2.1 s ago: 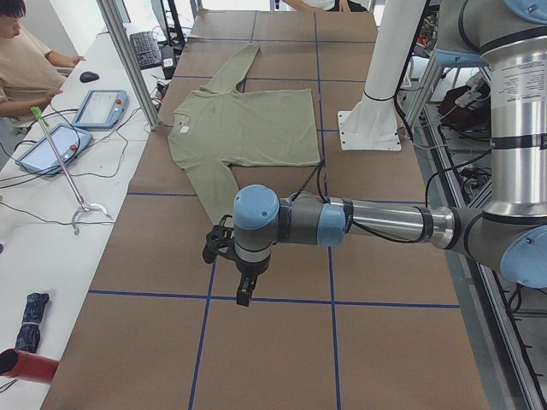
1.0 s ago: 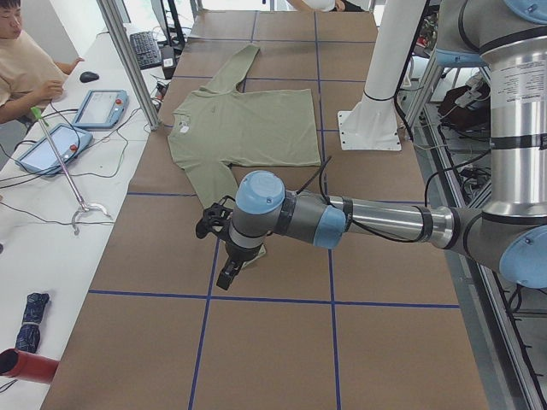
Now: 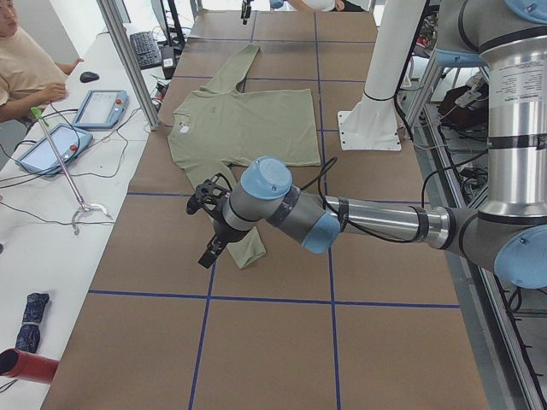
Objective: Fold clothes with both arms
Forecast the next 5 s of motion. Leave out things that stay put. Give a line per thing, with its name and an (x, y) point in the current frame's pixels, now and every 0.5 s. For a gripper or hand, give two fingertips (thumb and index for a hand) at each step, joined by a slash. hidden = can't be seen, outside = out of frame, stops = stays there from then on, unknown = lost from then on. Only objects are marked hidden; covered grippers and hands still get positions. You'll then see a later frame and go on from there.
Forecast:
seated person's left hand (as seen): (62, 85)/(67, 91) (64, 84)/(70, 90) (66, 83)/(73, 88) (67, 82)/(74, 87) (67, 82)/(74, 87) (67, 82)/(74, 87) (67, 82)/(74, 87) (67, 82)/(74, 87) (66, 80)/(73, 86) (65, 78)/(71, 85) (52, 63)/(57, 67)
seated person's right hand (as seen): (76, 65)/(84, 59) (73, 68)/(80, 63) (69, 70)/(76, 67) (68, 72)/(75, 70) (70, 73)/(77, 71) stops
robot's right gripper: (245, 26)/(242, 20) (245, 37)/(244, 33) (247, 44)/(246, 39) (246, 45)/(246, 42) (246, 46)/(245, 42) (251, 46)/(250, 43) (252, 48)/(251, 45) (252, 48)/(252, 46) (250, 46)/(250, 46) (241, 35)/(241, 35) (228, 40)/(228, 40)

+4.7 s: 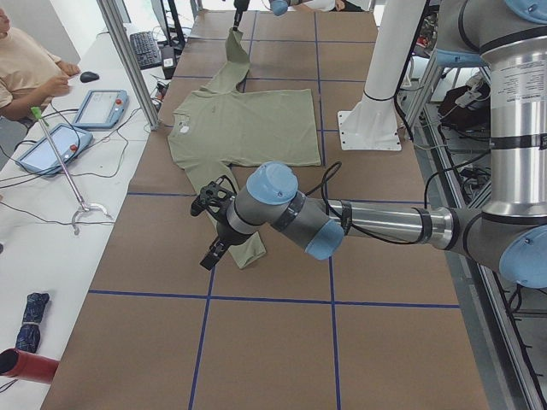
seated person's left hand (as seen): (64, 77)/(70, 85) (42, 50)/(45, 51) (20, 24)/(19, 18) (9, 10)/(6, 1) (11, 13)/(8, 5) (32, 41)/(32, 39) (54, 69)/(57, 73) (62, 80)/(67, 87) stops
robot's left gripper: (205, 264)/(223, 238) (206, 267)/(224, 241) (207, 273)/(225, 246) (209, 281)/(226, 253) (210, 286)/(227, 257) (202, 279)/(219, 252) (207, 267)/(224, 242) (233, 268)/(246, 245) (246, 270)/(258, 251) (243, 265)/(253, 249) (248, 262)/(254, 248)
robot's right gripper: (235, 32)/(235, 32) (221, 53)/(221, 53) (203, 84)/(204, 84) (211, 109)/(212, 109) (211, 121)/(213, 115) (202, 118)/(208, 102) (202, 91)/(205, 79) (218, 60)/(217, 51) (225, 53)/(224, 44) stops

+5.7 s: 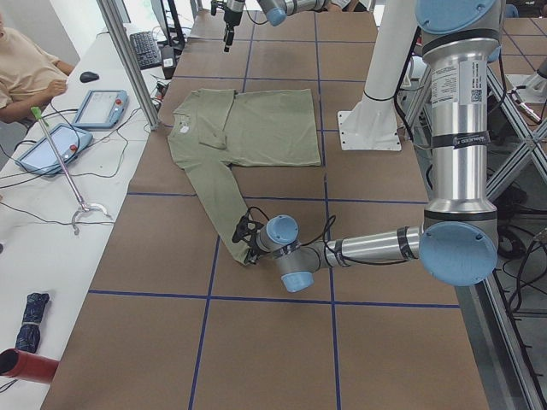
olive green long-sleeve shirt: (238, 138) (239, 136) (240, 134) (241, 132) stops
robot's left gripper: (251, 250)/(252, 250) (236, 211)/(236, 211) (212, 143)/(212, 143) (207, 98)/(207, 98) (214, 86)/(214, 86) (220, 80)/(220, 80) (226, 81)/(228, 72) (229, 98)/(235, 85) (250, 128)/(258, 112) (283, 149)/(286, 131) (313, 163)/(312, 150)
robot's right gripper: (226, 53)/(225, 44) (227, 53)/(227, 44) (228, 47)/(227, 38) (232, 34)/(230, 25) (235, 31)/(234, 23) (237, 31)/(235, 23) (236, 32)/(234, 23) (236, 45)/(236, 38) (262, 67)/(263, 61) (293, 78)/(294, 72) (298, 80)/(300, 75)

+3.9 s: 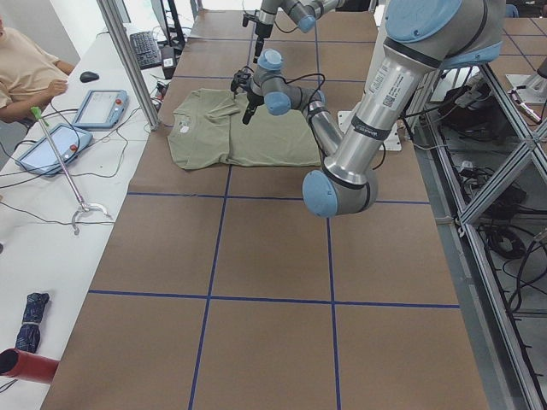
seated person's left hand (as seen): (63, 80)/(67, 86) (63, 80)/(67, 86) (63, 80)/(67, 86) (63, 80)/(67, 86) (63, 80)/(67, 86) (63, 80)/(67, 86) (64, 83)/(71, 88) (64, 85)/(74, 89) (65, 88)/(78, 90) (56, 97)/(66, 103) (46, 108)/(54, 116)
seated person's right hand (as seen): (69, 73)/(75, 69) (69, 73)/(75, 69) (69, 73)/(75, 69) (69, 73)/(75, 69) (69, 73)/(75, 69) (69, 73)/(75, 69) (74, 68)/(81, 65) (80, 64)/(87, 61) (85, 60)/(94, 57) (75, 70)/(83, 66) (65, 82)/(72, 77)
standing person's left hand (as seen): outside outside outside outside outside outside outside outside (46, 15)/(48, 20) (63, 35)/(67, 41) (81, 57)/(87, 62)
robot's left gripper: (244, 123)/(252, 108) (276, 145)/(280, 127) (309, 162)/(308, 147) (320, 165)/(318, 154) (320, 164)/(319, 155) (320, 165)/(319, 156) (320, 166)/(319, 159) (318, 160)/(318, 160) (310, 139)/(310, 138) (303, 129)/(302, 129) (301, 128)/(301, 128)
robot's right gripper: (253, 64)/(255, 57) (289, 77)/(290, 71) (298, 79)/(300, 74) (297, 81)/(299, 75) (297, 81)/(299, 75) (298, 81)/(299, 76) (297, 81)/(299, 76) (297, 81)/(299, 76) (296, 82)/(298, 77) (299, 88)/(302, 84) (302, 91)/(306, 87)

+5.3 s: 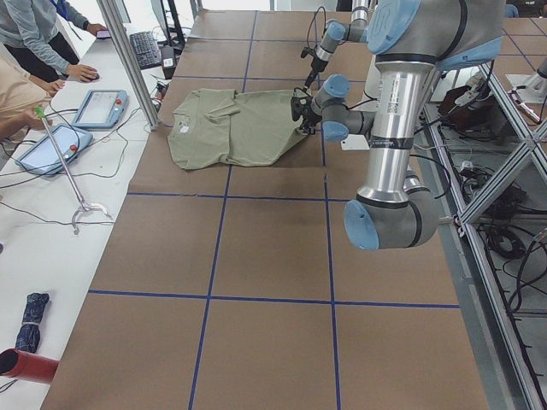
robot's left gripper: (301, 129)/(301, 128) (301, 129)/(301, 129) (302, 127)/(302, 127) (320, 102)/(320, 101) (286, 106)/(286, 106) (227, 122)/(227, 121) (201, 133)/(201, 132) (202, 153)/(202, 153) (207, 156)/(207, 156) (210, 159)/(216, 146) (238, 166)/(244, 149)
robot's right gripper: (303, 93)/(306, 89) (305, 93)/(306, 92) (307, 84)/(307, 84) (313, 55)/(313, 55) (289, 60)/(289, 60) (243, 60)/(244, 59) (209, 65)/(210, 65) (209, 79)/(209, 78) (211, 84)/(213, 82) (212, 76)/(215, 67) (214, 74)/(218, 64)

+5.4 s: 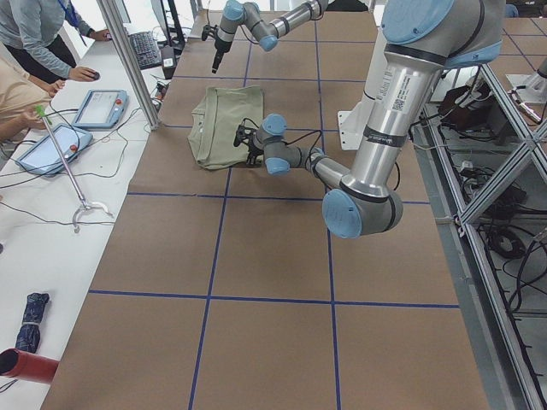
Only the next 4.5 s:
olive green long-sleeve shirt: (227, 127) (227, 127) (227, 127) (226, 132) (225, 139) (222, 146) (213, 154) (205, 162) (202, 165) (202, 166)
robot's left gripper: (247, 165)/(250, 152) (251, 166)/(254, 154) (254, 164)/(255, 158) (257, 161)/(257, 160) (251, 166)/(251, 166) (205, 191)/(205, 191) (166, 196)/(166, 196) (154, 193)/(157, 190) (163, 184)/(175, 169) (168, 183)/(181, 168)
robot's right gripper: (214, 74)/(218, 64) (214, 74)/(218, 64) (214, 74)/(218, 64) (214, 74)/(218, 64) (214, 75)/(218, 64) (214, 75)/(218, 64) (214, 75)/(218, 65) (213, 80)/(217, 70) (208, 102)/(213, 93) (210, 122)/(215, 113)

